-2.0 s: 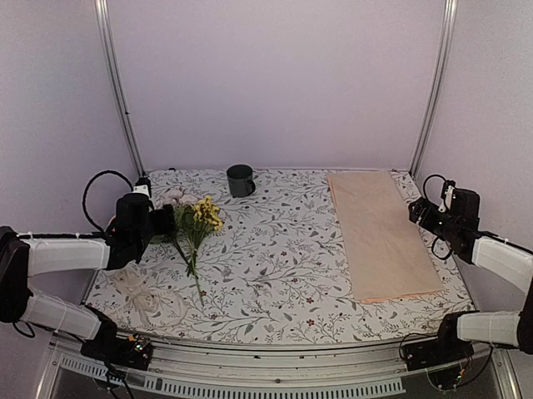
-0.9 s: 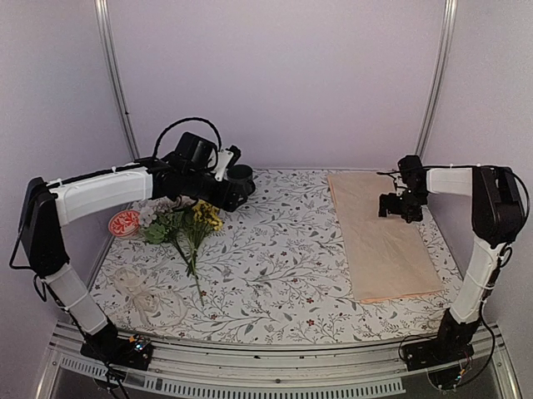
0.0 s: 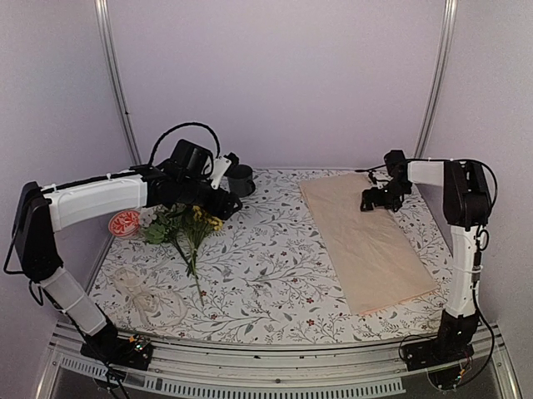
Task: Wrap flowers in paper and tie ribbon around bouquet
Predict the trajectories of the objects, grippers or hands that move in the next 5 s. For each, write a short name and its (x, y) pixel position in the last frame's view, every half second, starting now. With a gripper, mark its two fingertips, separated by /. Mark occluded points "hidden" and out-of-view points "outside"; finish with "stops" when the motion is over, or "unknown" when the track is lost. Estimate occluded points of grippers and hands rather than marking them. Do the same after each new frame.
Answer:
peach wrapping paper: (366, 243) (343, 260) (333, 272) (333, 280) (327, 280) (321, 269) (317, 251) (314, 239) (302, 229) (284, 228) (297, 253)
robot's left gripper: (221, 195)/(242, 207) (220, 193)/(241, 206) (218, 195)/(239, 206) (216, 196)/(237, 207) (218, 197)/(238, 207) (247, 209)/(261, 223) (268, 237)/(279, 252) (274, 242)/(286, 253) (273, 234)/(273, 234) (250, 206)/(250, 206) (250, 210)/(250, 210)
robot's right gripper: (360, 209)/(382, 208) (316, 216)/(339, 212) (259, 243)/(284, 229) (278, 255)/(289, 248) (277, 252)/(278, 252) (278, 202)/(278, 202) (273, 188)/(273, 188) (271, 183)/(271, 184) (276, 177)/(279, 179) (325, 184)/(330, 187) (348, 189)/(362, 201)

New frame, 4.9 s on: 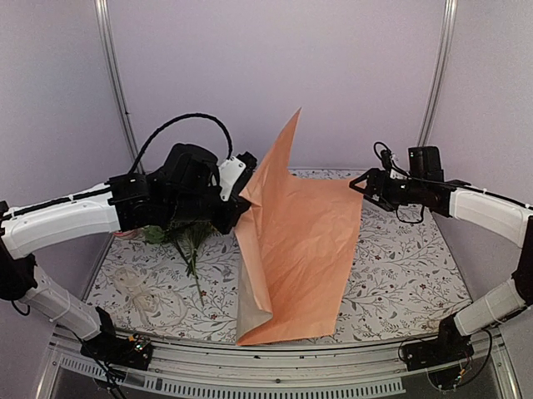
peach wrapping paper: (296, 248) (301, 270) (315, 287) (339, 263) (359, 261) (355, 259) (354, 259) (349, 257) (345, 256) stops
robot's left gripper: (249, 207)/(249, 207) (241, 224)/(241, 224) (249, 238)/(249, 238) (286, 210)/(286, 210) (290, 199)/(297, 210) (255, 160)/(274, 178) (241, 247)/(257, 265) (234, 246)/(251, 258) (222, 227)/(232, 232) (176, 244)/(182, 243) (176, 247)/(181, 246)
robot's right gripper: (349, 185)/(363, 196) (361, 202)/(379, 213) (361, 234)/(380, 243) (398, 218)/(419, 230) (392, 218)/(409, 231) (377, 226)/(395, 236) (350, 253)/(373, 253) (336, 247)/(358, 248) (343, 229)/(365, 233) (351, 232)/(373, 235) (348, 237)/(370, 239)

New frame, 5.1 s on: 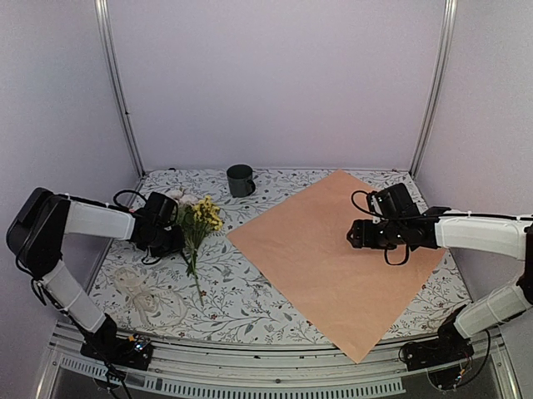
white hydrangea bunch: (163, 231) (171, 226) (194, 162) (263, 128) (302, 136) (325, 155) (336, 183) (347, 211) stops
pale pink rose stem: (187, 228) (191, 228) (191, 228) (191, 228) (191, 228) (191, 228) (191, 228) (191, 228) (187, 223) (189, 177) (198, 177)
yellow flower bunch: (202, 228) (204, 229) (204, 229) (204, 229) (204, 229) (204, 229) (205, 229) (205, 229) (204, 227) (202, 201) (210, 208)
robot's left gripper: (177, 248)/(181, 246) (175, 241)/(175, 241) (169, 181)/(169, 181) (268, 172)/(268, 172) (276, 171)/(282, 173) (201, 217)/(227, 213) (182, 241)/(195, 237) (188, 249)/(192, 248) (191, 251)/(191, 250) (188, 210)/(188, 210) (199, 221)/(200, 221)
robot's right gripper: (347, 237)/(369, 238) (349, 232)/(371, 234) (337, 215)/(355, 214) (269, 195)/(272, 186) (274, 197)/(274, 196) (354, 232)/(356, 232) (353, 242)/(363, 242) (356, 228)/(368, 228) (356, 224)/(367, 224) (350, 215)/(362, 215) (225, 184)/(234, 184)

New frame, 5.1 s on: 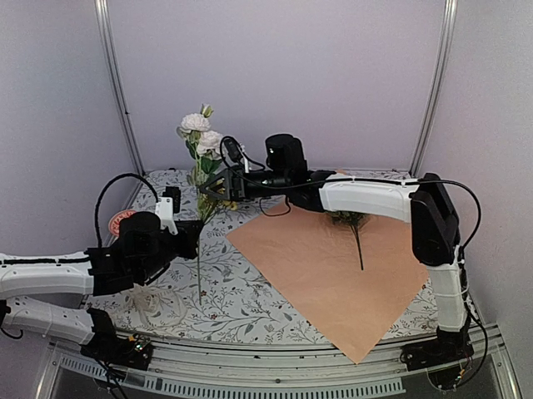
peach wrapping paper: (343, 256) (343, 256) (343, 256) (343, 256) (343, 256) (343, 256) (343, 256) (343, 256) (343, 256) (350, 250) (352, 249)
white hydrangea bunch: (348, 213) (348, 213) (348, 213) (348, 213) (349, 213) (351, 213) (351, 213) (351, 213) (351, 213) (367, 206) (374, 204)
pale pink rose stem: (201, 179) (198, 188) (261, 193) (324, 199) (337, 214) (331, 223) (331, 224) (331, 224) (331, 224) (351, 218) (353, 205)
yellow flower bunch: (213, 211) (210, 215) (214, 230) (217, 244) (220, 247) (223, 241) (225, 183) (221, 162) (222, 168) (216, 165) (211, 170)
robot's left gripper: (201, 224)/(202, 224) (198, 230)/(205, 231) (181, 232)/(198, 232) (204, 246)/(225, 248) (211, 260)/(229, 262) (213, 257)/(214, 257) (227, 199)/(228, 199) (225, 186)/(226, 187) (225, 191)/(226, 191) (219, 189)/(219, 189) (216, 194)/(217, 194)
robot's right gripper: (202, 189)/(213, 191) (194, 196)/(194, 196) (217, 179)/(218, 179) (332, 179)/(333, 179) (337, 207)/(346, 206) (342, 183)/(357, 182) (308, 182)/(317, 178) (371, 204)/(394, 207) (367, 240)/(381, 240) (370, 252)/(372, 252) (356, 227)/(357, 227)

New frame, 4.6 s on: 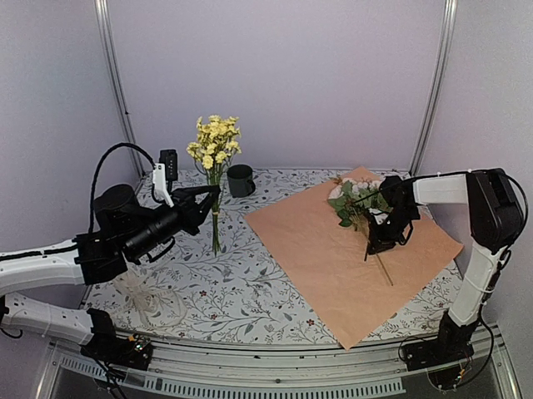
peach wrapping paper: (351, 249) (352, 249) (352, 249) (348, 247) (339, 245) (333, 243) (330, 243) stops
white hydrangea bunch: (372, 204) (374, 204) (375, 205) (369, 203) (357, 200) (351, 198) stops
pale pink rose stem: (357, 216) (352, 204) (349, 206) (343, 210) (331, 208) (323, 207) (321, 207) stops
yellow flower bunch: (215, 165) (211, 171) (202, 176) (195, 179) (194, 180) (205, 178) (228, 172) (251, 167) (320, 171) (325, 208) (323, 216)
robot's left gripper: (218, 189)/(219, 189) (217, 194)/(217, 195) (201, 197)/(201, 197) (200, 203)/(200, 203) (193, 204)/(194, 204) (212, 209)/(212, 209) (242, 204)/(242, 204) (260, 200)/(261, 200) (220, 196)/(241, 198) (212, 231)/(234, 227) (215, 227)/(236, 222)
robot's right gripper: (370, 252)/(371, 252) (354, 227)/(355, 227) (346, 234)/(358, 238) (394, 217)/(410, 226) (382, 208)/(397, 213) (362, 206)/(376, 209) (303, 160)/(318, 155) (246, 172)/(246, 171) (328, 160)/(330, 161) (323, 204)/(335, 208) (358, 196)/(377, 200)

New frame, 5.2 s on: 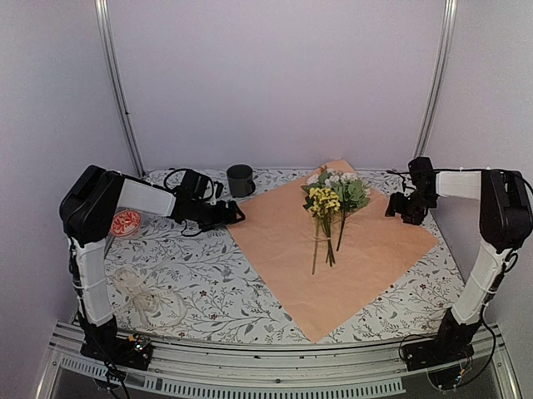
peach wrapping paper: (326, 243) (331, 244) (316, 253) (311, 254) (310, 254) (310, 253) (309, 255) (308, 259) (309, 261) (309, 259) (310, 254)
white hydrangea bunch: (347, 198) (348, 198) (330, 204) (327, 204) (327, 204) (327, 207) (327, 210) stops
pale pink rose stem: (317, 207) (318, 208) (299, 215) (297, 216) (297, 216) (296, 217) (296, 221) stops
yellow flower bunch: (324, 216) (326, 217) (307, 225) (306, 227) (306, 227) (305, 229) (304, 233) (305, 236) stops
robot's left gripper: (223, 225)/(244, 219) (247, 232)/(252, 231) (231, 239)/(231, 239) (210, 232)/(234, 232) (225, 270)/(252, 280) (245, 282)/(261, 299) (275, 310)/(279, 342) (283, 316)/(283, 329) (290, 326)/(290, 326) (298, 309)/(298, 309) (293, 277)/(293, 277)
robot's right gripper: (384, 214)/(402, 220) (374, 220)/(390, 226) (368, 218)/(385, 223) (311, 295)/(333, 284) (307, 349)/(330, 326) (311, 332)/(315, 329) (312, 338)/(315, 335) (307, 332)/(311, 328) (308, 270)/(324, 264) (333, 272)/(349, 272) (331, 250)/(348, 248)

